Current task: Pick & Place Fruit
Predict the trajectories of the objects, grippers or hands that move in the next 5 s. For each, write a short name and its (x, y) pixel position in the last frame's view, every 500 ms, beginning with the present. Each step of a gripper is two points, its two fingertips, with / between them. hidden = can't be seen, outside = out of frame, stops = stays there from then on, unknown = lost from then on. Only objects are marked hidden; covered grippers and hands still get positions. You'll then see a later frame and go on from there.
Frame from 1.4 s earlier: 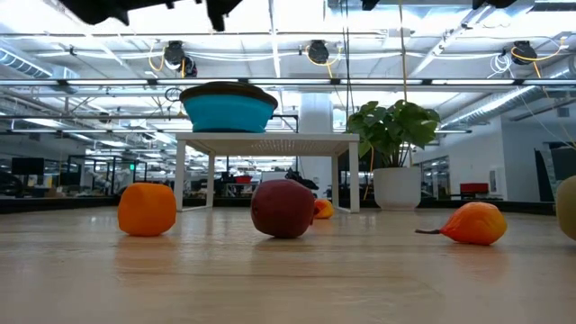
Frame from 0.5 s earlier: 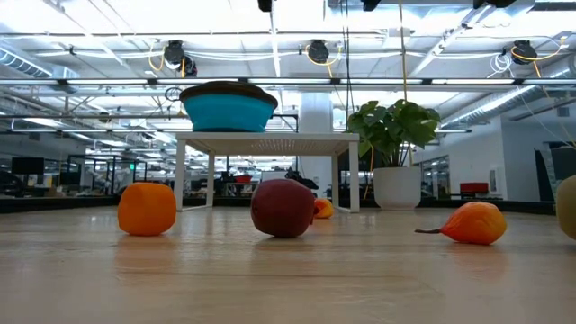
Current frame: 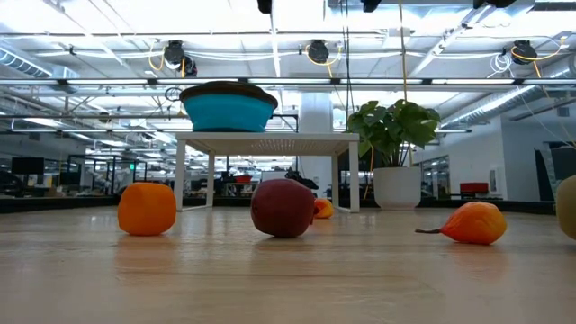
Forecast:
robot's left gripper: outside outside outside (291, 29)/(291, 29) (247, 67)/(247, 67) (221, 97)/(221, 97) (216, 103)/(217, 103) (214, 104)/(218, 102) (219, 85)/(227, 80) (224, 29)/(228, 18) (235, 2)/outside
robot's right gripper: outside outside outside/(319, 5) (326, 11)/(324, 27) (326, 20)/(325, 24) (341, 13)/(341, 13) (387, 8)/(387, 8) (402, 9)/(402, 9) (402, 9)/(402, 9) (402, 9)/(402, 9) (404, 18)/(404, 18)

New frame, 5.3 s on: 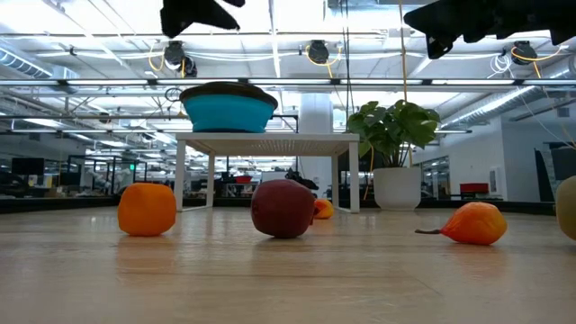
orange: (147, 209) (147, 209) (147, 209) (147, 209) (147, 209) (147, 209) (147, 209) (147, 209) (160, 199) (176, 186) hidden
robot's left gripper: (239, 27)/(244, 5) (193, 97)/(210, 72) (159, 154)/(180, 139) (135, 194)/(176, 173) (134, 195)/(176, 173) (142, 192)/(183, 172) (140, 211)/(181, 198) (141, 219)/(182, 208) (136, 233)/(170, 226) (182, 208)/(206, 197) (294, 65)/(310, 34)
robot's right gripper: (405, 20)/(405, 20) (405, 19)/(405, 19) (405, 19)/(405, 19) (413, 24)/(413, 24) (443, 24)/(443, 24) (458, 17)/(458, 17) (463, 46)/(463, 46) (466, 41)/(466, 41) (462, 43)/(462, 43) stops

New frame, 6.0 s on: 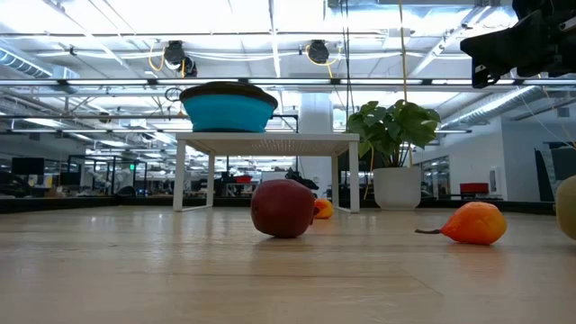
robot's left gripper: outside outside outside (271, 20)/(282, 9) (245, 80)/(255, 78) (235, 95)/(245, 93) (230, 102)/(239, 101) (230, 87)/(244, 85) (241, 30)/(257, 13) (206, 16)/outside (172, 14)/outside
robot's right gripper: (462, 48)/(462, 48) (462, 48)/(462, 48) (462, 48)/(462, 48) (462, 50)/(462, 50) (463, 61)/(463, 61) (462, 62)/(462, 62) (462, 61)/(462, 61) (462, 59)/(462, 59) stops

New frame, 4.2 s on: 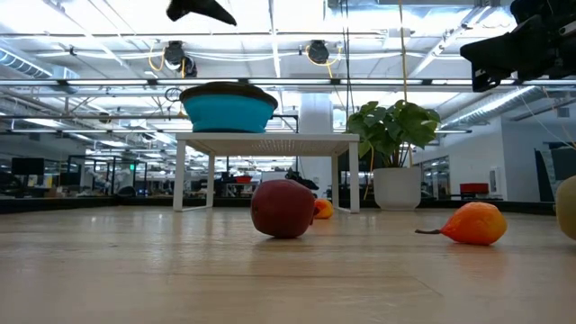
robot's left gripper: (237, 24)/outside (181, 9)/outside (198, 28)/outside (298, 93)/(324, 58) (292, 173)/(314, 171) (279, 207)/(299, 216) (280, 222)/(299, 235) (293, 217)/(314, 228) (296, 222)/(312, 229) (321, 149)/(342, 138) outside

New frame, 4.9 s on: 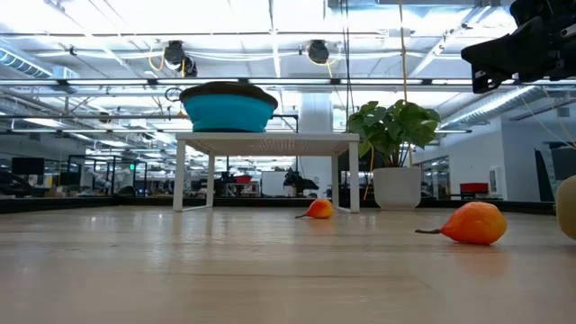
dark red pomegranate: hidden hidden hidden hidden hidden hidden hidden hidden (240, 62) (224, 76) (212, 87)
robot's left gripper: outside outside outside outside outside outside outside (291, 25)/(307, 17) (249, 63)/(262, 59) (217, 95)/(229, 92) (211, 98)/(223, 96)
robot's right gripper: (463, 56)/(463, 56) (463, 56)/(463, 56) (463, 57)/(463, 57) (463, 57)/(463, 57) (463, 57)/(463, 57) (463, 57)/(463, 57) (463, 58)/(463, 58) (463, 58)/(463, 58) (455, 73)/(455, 73) stops

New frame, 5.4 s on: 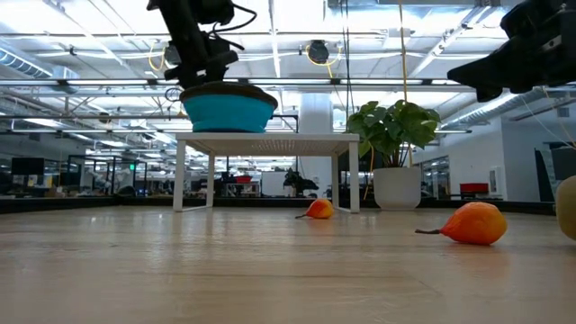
robot's left gripper: (209, 108)/(221, 107) (209, 109)/(220, 108) (208, 109)/(219, 108) (208, 106)/(223, 104) (222, 60)/(240, 48) (242, 12)/outside (269, 8)/outside (272, 35)/(286, 3) (281, 59)/(290, 33) (269, 59)/(273, 38) (231, 60)/(229, 35)
robot's right gripper: (448, 78)/(448, 78) (448, 78)/(448, 78) (448, 78)/(448, 78) (448, 77)/(448, 77) (448, 76)/(448, 76) (448, 76)/(448, 76) (458, 69)/(458, 69) (482, 27)/(482, 27) (489, 14)/(489, 14) (479, 21)/(479, 21) (492, 45)/(492, 45)

